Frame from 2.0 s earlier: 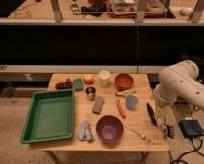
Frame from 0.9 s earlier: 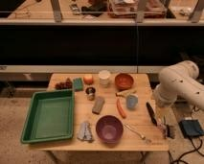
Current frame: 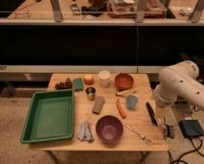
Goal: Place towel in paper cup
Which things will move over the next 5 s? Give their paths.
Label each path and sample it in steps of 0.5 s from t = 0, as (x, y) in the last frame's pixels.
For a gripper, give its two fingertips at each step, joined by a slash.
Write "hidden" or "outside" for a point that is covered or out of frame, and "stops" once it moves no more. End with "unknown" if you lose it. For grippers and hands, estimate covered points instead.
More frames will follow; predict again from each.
robot's right gripper: (157, 116)/(152, 97) (157, 116)/(152, 97) (147, 116)/(136, 96) (134, 119)/(120, 99) (134, 119)/(119, 99) (119, 113)/(104, 96) (106, 112)/(89, 101) (99, 119)/(81, 111) (94, 120)/(75, 114) (95, 119)/(76, 115) (97, 120)/(78, 119)

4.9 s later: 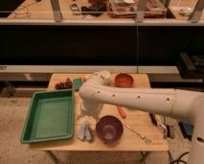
light blue-gray towel: (85, 132) (85, 132) (85, 132) (85, 132) (85, 132) (85, 132) (84, 132) (82, 131) (88, 119) (91, 117) (96, 113)
robot's right gripper: (97, 119)/(78, 118) (95, 121)/(77, 120) (92, 122)/(73, 122) (92, 124)/(73, 123) (93, 124)/(75, 123) (93, 126)/(75, 124) (88, 127)/(79, 127) (83, 126)/(82, 126) (92, 114)/(91, 114) (93, 113)/(92, 112) (99, 108)/(98, 107)

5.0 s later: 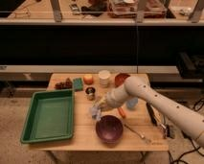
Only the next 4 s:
light blue-gray towel: (96, 113) (115, 96) (116, 91) (117, 86) (113, 80) (108, 74) (104, 71) stops
robot's right gripper: (99, 108)/(98, 107) (119, 93)/(118, 92) (126, 87)/(125, 86) (124, 84)/(123, 83) (116, 71)/(115, 70) (112, 67)/(111, 66) (109, 68)/(108, 67) (109, 70)/(106, 66) (113, 75)/(102, 62)

